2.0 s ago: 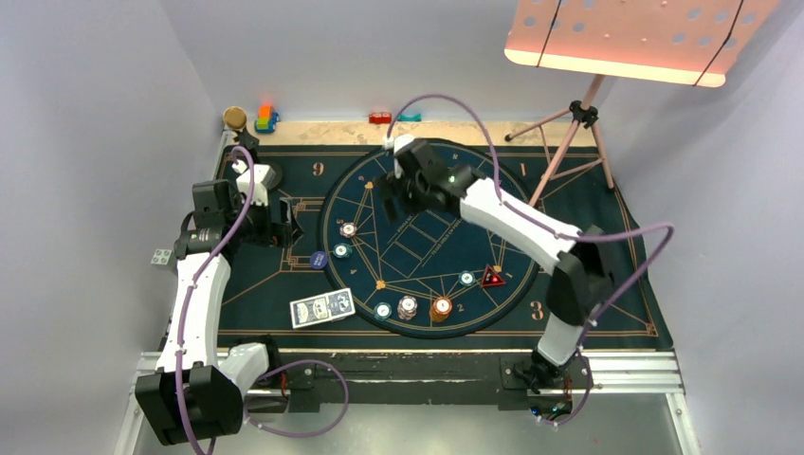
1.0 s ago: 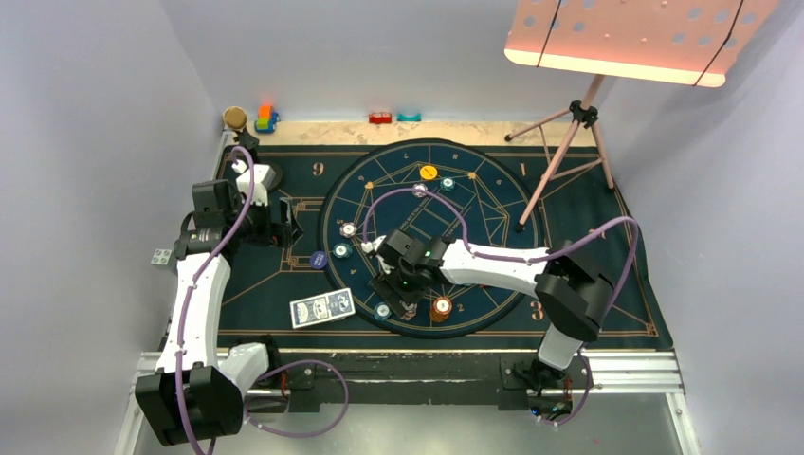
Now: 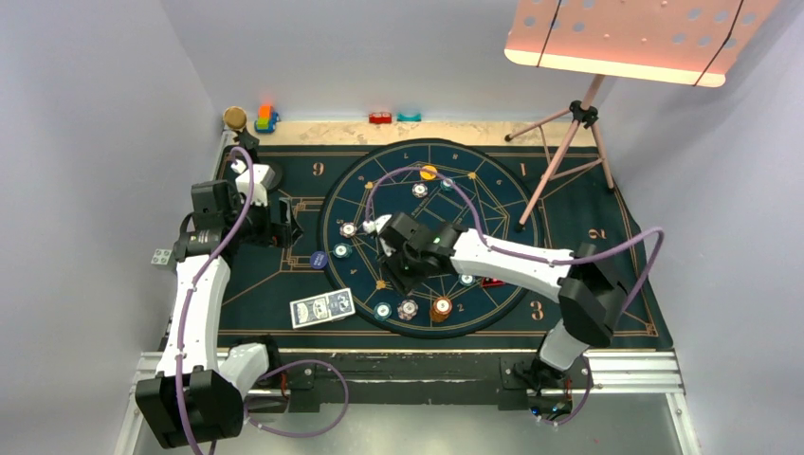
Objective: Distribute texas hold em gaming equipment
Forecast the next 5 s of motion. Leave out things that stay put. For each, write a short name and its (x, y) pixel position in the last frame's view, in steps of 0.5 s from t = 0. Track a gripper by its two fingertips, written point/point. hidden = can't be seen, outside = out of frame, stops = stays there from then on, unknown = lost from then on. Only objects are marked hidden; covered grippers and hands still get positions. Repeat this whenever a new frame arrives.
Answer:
small stack of orange poker chips: (441, 307) (441, 307) (441, 307) (441, 307) (441, 307) (441, 307) (441, 307) (441, 306) (440, 302) (388, 271) (366, 264)
right gripper: (401, 292)/(412, 285) (469, 249)/(484, 248) (469, 255)/(485, 254) (462, 255)/(491, 255) (453, 247)/(479, 245) (430, 299)/(454, 289) (430, 315)/(453, 305) (433, 311)/(448, 305) (432, 304)/(447, 298) (380, 273)/(395, 267) (358, 266)/(373, 260)

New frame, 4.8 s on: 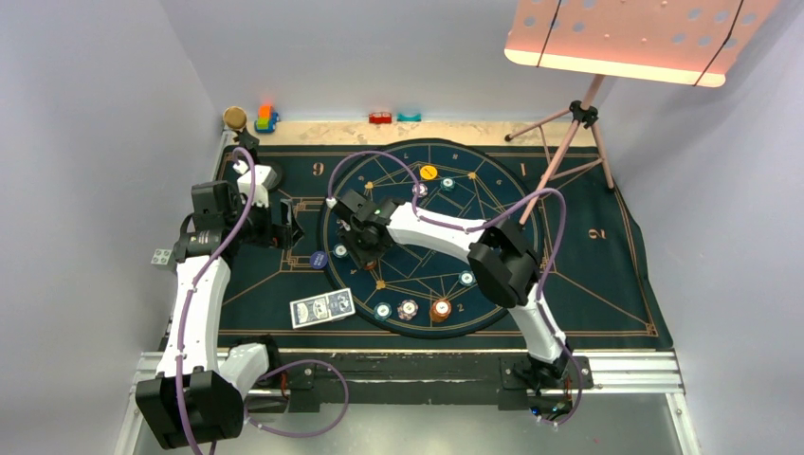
small stack of orange poker chips: (441, 309) (441, 309) (441, 309) (441, 309) (441, 309) (441, 309) (441, 309) (438, 298) (441, 227) (442, 202) (441, 202)
right gripper: (362, 266)/(377, 260) (351, 266)/(366, 259) (342, 271)/(369, 259) (380, 272)/(405, 261) (422, 304)/(446, 294) (429, 313)/(452, 303) (432, 314)/(450, 306) (431, 302)/(446, 296) (434, 228)/(448, 224) (434, 202)/(451, 199) (431, 220)/(450, 216)

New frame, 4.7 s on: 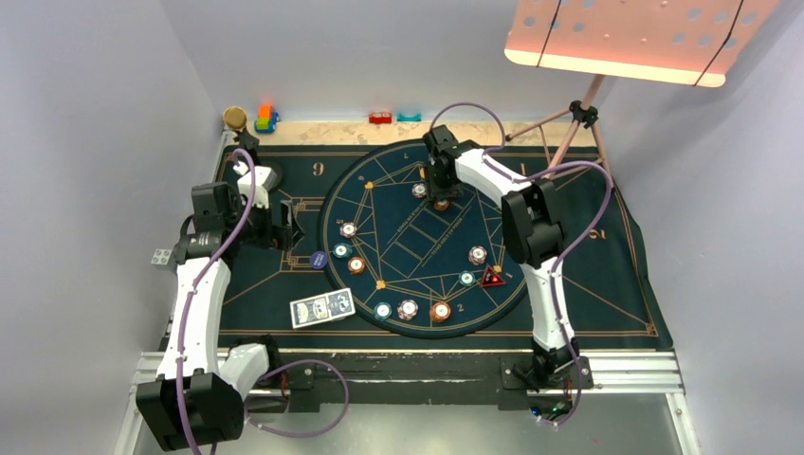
small stack of orange poker chips: (440, 312) (440, 312) (440, 312) (440, 312) (440, 312) (441, 310) (450, 301) (476, 298) stops
left gripper: (288, 248)/(303, 234) (288, 248)/(303, 234) (288, 249)/(304, 235) (288, 249)/(304, 235) (288, 249)/(304, 235) (288, 249)/(304, 235) (288, 249)/(304, 236) (290, 257)/(308, 242) (303, 291)/(322, 265) (305, 322)/(311, 287) (306, 326)/(308, 293)
right gripper: (432, 202)/(450, 200) (431, 236)/(451, 231) (429, 270)/(452, 262) (428, 306)/(452, 296) (426, 319)/(452, 309) (433, 314)/(449, 309) (443, 304)/(458, 300) (467, 296)/(485, 295) (456, 285)/(489, 287) (462, 268)/(490, 269) (462, 256)/(487, 258)

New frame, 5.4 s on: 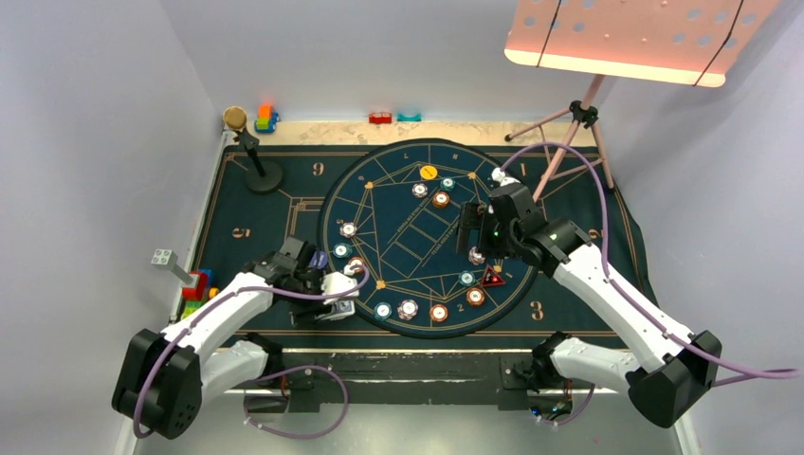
blue and white deck of playing cards: (323, 308) (330, 286) (338, 257) (342, 249) (342, 246) (342, 248) (342, 248) (342, 250) (342, 249) (341, 251) (341, 256)
left gripper: (310, 323)/(308, 297) (321, 302)/(316, 276) (328, 273)/(322, 249) (332, 265)/(325, 241) (333, 264)/(325, 240) (334, 266)/(325, 243) stops
right gripper: (460, 251)/(484, 255) (419, 243)/(441, 245) (370, 241)/(386, 232) (345, 240)/(356, 229) (342, 240)/(348, 233) (343, 240)/(348, 235) (343, 241)/(348, 236) (343, 241)/(348, 236) (343, 241)/(348, 236) (346, 241)/(352, 233) (352, 242)/(359, 232)

